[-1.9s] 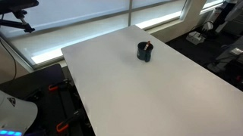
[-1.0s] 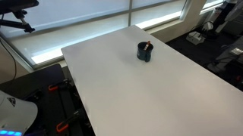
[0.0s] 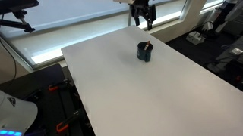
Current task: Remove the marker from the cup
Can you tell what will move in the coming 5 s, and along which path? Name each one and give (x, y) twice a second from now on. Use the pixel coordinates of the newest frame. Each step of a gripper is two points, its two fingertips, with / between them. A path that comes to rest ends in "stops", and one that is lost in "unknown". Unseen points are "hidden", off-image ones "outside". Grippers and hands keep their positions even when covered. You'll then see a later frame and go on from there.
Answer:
gripper: (150, 29)/(138, 25) (153, 24)/(142, 20) (150, 30)/(139, 26) (151, 35)/(140, 32) (152, 36)/(141, 32) (152, 36)/(141, 32) (151, 38)/(140, 35) (151, 41)/(141, 38) (153, 43)/(144, 40) (152, 43)/(150, 42) (152, 43)/(152, 43)

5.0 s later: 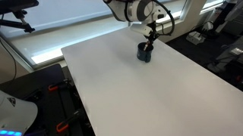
gripper: (152, 43)/(152, 43) (155, 44)/(150, 42) (159, 42)/(148, 39) (157, 43)/(145, 40) (152, 44)/(140, 42) (152, 47)/(141, 44) (154, 47)/(145, 45) (155, 46)/(145, 44) (155, 47)/(145, 45) (157, 43)/(145, 40) (156, 41)/(144, 39)

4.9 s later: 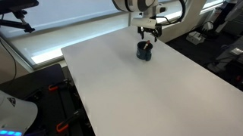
red and white marker: (145, 47) (145, 47) (145, 47) (145, 47) (146, 47) (146, 46) (146, 46) (147, 46) (146, 46) (146, 46) (148, 43)
gripper: (156, 41)/(144, 39) (153, 43)/(144, 41) (152, 44)/(144, 42) (150, 46)/(144, 44) (148, 46)/(146, 46) (147, 46)/(146, 46) (150, 47)/(143, 45) (151, 46)/(143, 44) (149, 47)/(146, 46) (149, 47)/(147, 46) (151, 44)/(148, 44)

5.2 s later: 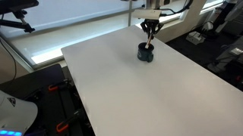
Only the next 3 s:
red and white marker: (149, 40) (159, 35) (161, 57) (158, 64) (157, 69) (157, 71) (157, 71)
gripper: (153, 39)/(150, 38) (164, 33)/(161, 32) (165, 57)/(163, 56) (163, 63)/(160, 62) (161, 68)/(158, 66) (165, 68)/(156, 63) (166, 68)/(155, 63)

